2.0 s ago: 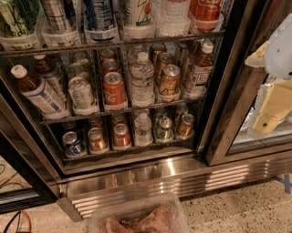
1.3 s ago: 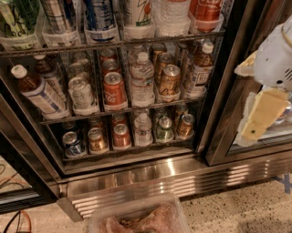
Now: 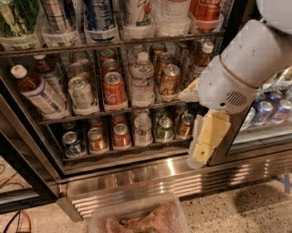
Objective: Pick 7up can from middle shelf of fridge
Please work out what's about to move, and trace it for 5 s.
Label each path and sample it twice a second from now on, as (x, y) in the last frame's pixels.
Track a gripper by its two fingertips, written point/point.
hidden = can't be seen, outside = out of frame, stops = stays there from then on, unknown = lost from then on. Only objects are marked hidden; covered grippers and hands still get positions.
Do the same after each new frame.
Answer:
robot gripper: (193, 166)/(178, 97) (169, 187)/(163, 116) (150, 202)/(152, 129) (134, 213)/(143, 140) (118, 224)/(134, 151) (106, 223)/(132, 154) (95, 222)/(130, 157) (84, 213)/(129, 156) (79, 209)/(127, 155) (78, 204)/(128, 153) (85, 197)/(137, 150)

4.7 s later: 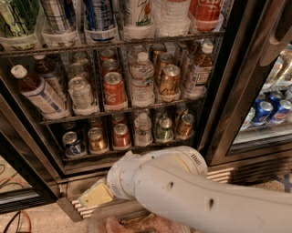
robot gripper: (81, 202)/(129, 152) (87, 194)/(140, 150) (83, 188)/(140, 147) (76, 182)/(134, 145) (70, 178)/(128, 145) (66, 174)/(124, 143) (67, 167)/(127, 135) (60, 161)/(120, 132) (60, 160)/(120, 132) (56, 149)/(119, 124) (54, 139)/(115, 119)

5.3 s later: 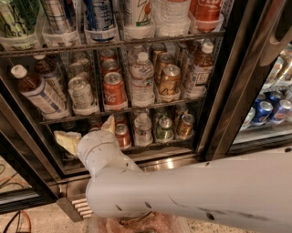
robot gripper: (55, 132)/(112, 116) (62, 125)/(103, 114) (65, 121)/(98, 112) (65, 117)/(96, 109) (66, 110)/(91, 105) (66, 107)/(91, 102) (64, 105)/(90, 98) (60, 110)/(72, 106) (66, 116)/(85, 111) (70, 123)/(88, 117) (68, 119)/(87, 114)

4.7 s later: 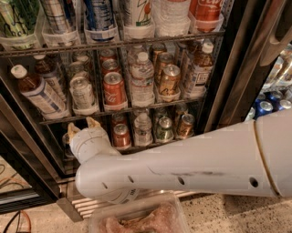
robot gripper: (71, 123)/(89, 117) (67, 117)/(86, 112) (64, 112)/(82, 107) (60, 108)/(76, 102) (57, 104)/(71, 97) (57, 100)/(68, 94) (58, 95)/(65, 91) (59, 96)/(64, 92) (60, 95)/(65, 92) (60, 93)/(65, 90) (62, 92)/(67, 89)

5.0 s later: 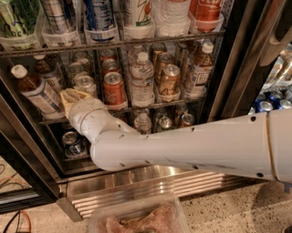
robot gripper: (62, 92)/(67, 89) (61, 93)/(66, 90) (59, 96)/(64, 94) (57, 102)/(62, 99) (56, 103)/(62, 101) (57, 103)/(62, 101) (57, 103)/(63, 101) (43, 108)/(81, 99) (29, 112)/(90, 99) (20, 117)/(96, 100) (20, 121)/(95, 101)

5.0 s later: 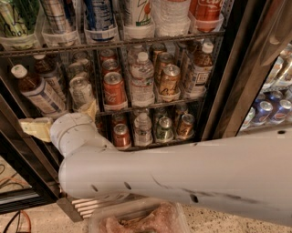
robot gripper: (20, 121)/(95, 101) (32, 120)/(100, 100) (44, 118)/(105, 100) (45, 116)/(101, 98) (46, 114)/(98, 96) (47, 109)/(95, 94) (52, 106)/(94, 92) (57, 106)/(96, 92) (63, 101)/(98, 89) (67, 96)/(99, 84) (65, 93)/(99, 81)

